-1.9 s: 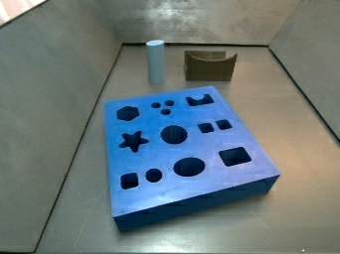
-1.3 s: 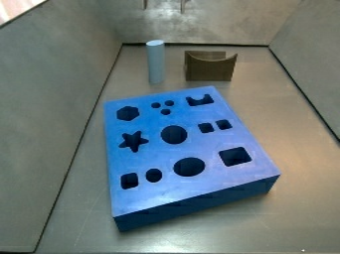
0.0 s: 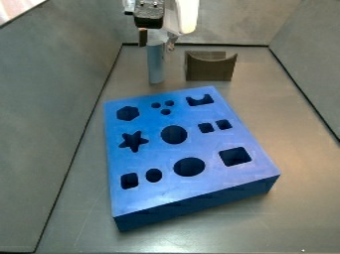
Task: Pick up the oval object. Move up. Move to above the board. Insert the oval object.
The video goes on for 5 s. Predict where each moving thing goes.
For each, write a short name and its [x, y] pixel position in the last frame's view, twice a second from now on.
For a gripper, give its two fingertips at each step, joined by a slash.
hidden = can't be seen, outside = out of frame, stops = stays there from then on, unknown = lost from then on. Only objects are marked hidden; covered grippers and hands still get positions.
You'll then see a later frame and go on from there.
light blue oval peg: [156, 62] [151, 59] [149, 60] [149, 60] [151, 55] [148, 34] [143, 15] hidden hidden hidden hidden
gripper: [168, 60]/[146, 49] [156, 63]/[146, 57] [154, 63]/[144, 58] [154, 63]/[144, 58] [156, 57]/[147, 52] [153, 36]/[143, 31] [146, 7]/[136, 2] outside outside outside outside

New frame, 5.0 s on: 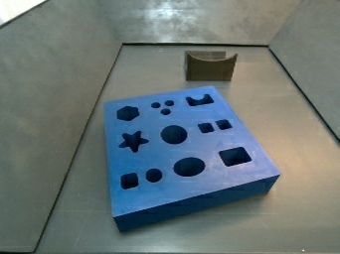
light blue oval peg: hidden hidden [156, 8] [146, 34] [137, 61] [141, 78] [166, 78] [181, 89] [193, 101] [196, 113] [195, 126]
gripper: outside outside outside [156, 32]/[132, 24] [140, 78]/[117, 66] [153, 94]/[131, 79] [180, 86]/[157, 73] [195, 103]/[177, 88] [202, 112]/[184, 95] [208, 117]/[191, 99] [200, 142]/[186, 123]

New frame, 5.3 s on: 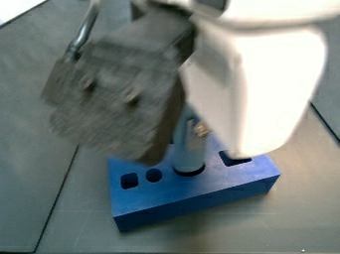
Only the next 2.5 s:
light blue oval peg: [190, 135] [193, 134] [195, 134] [188, 137] [184, 142] [183, 153]
blue board with shaped holes: [180, 151] [180, 149] [181, 147] [178, 144] [175, 141] [175, 139]
gripper: [195, 147]/[182, 128] [191, 153]/[179, 134] [199, 147]/[187, 128] [191, 150]/[180, 132] [187, 159]/[177, 141] [188, 165]/[178, 146]

